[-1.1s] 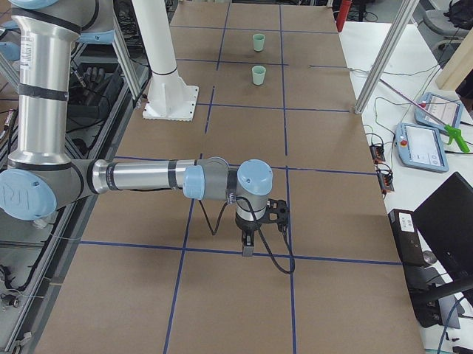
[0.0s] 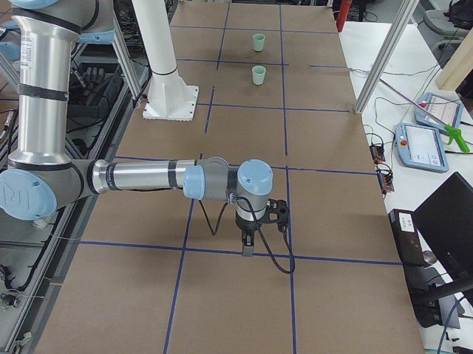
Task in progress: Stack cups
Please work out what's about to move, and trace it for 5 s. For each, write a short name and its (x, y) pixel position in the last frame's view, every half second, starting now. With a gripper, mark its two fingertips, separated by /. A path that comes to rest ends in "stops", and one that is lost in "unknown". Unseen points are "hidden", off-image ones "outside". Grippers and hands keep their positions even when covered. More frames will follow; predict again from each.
pale green cup: (259, 43) (259, 43) (259, 43) (259, 43) (259, 43) (264, 42) (270, 41) (267, 47) (262, 56) (259, 61) (259, 62)
right gripper: outside outside (264, 33)/(264, 30) (262, 36)/(262, 33) (259, 39)/(259, 37) (264, 38)/(264, 36) (269, 37)/(269, 35) (267, 43)/(266, 41) (261, 52)/(261, 50) (258, 57)/(257, 55) (259, 57)/(258, 55)

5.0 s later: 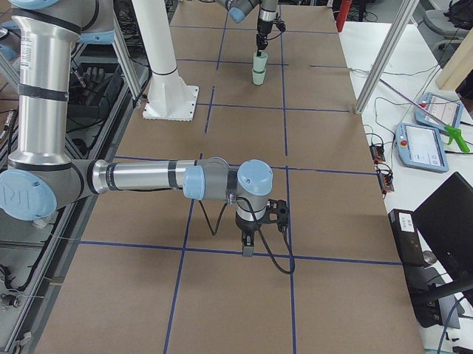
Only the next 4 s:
pale green cup: (259, 62) (259, 71) stops
right gripper: (259, 57)/(258, 55) (261, 57)/(259, 54) (264, 55)/(259, 49) (266, 39)/(262, 33) (267, 17)/(266, 12) outside outside outside outside

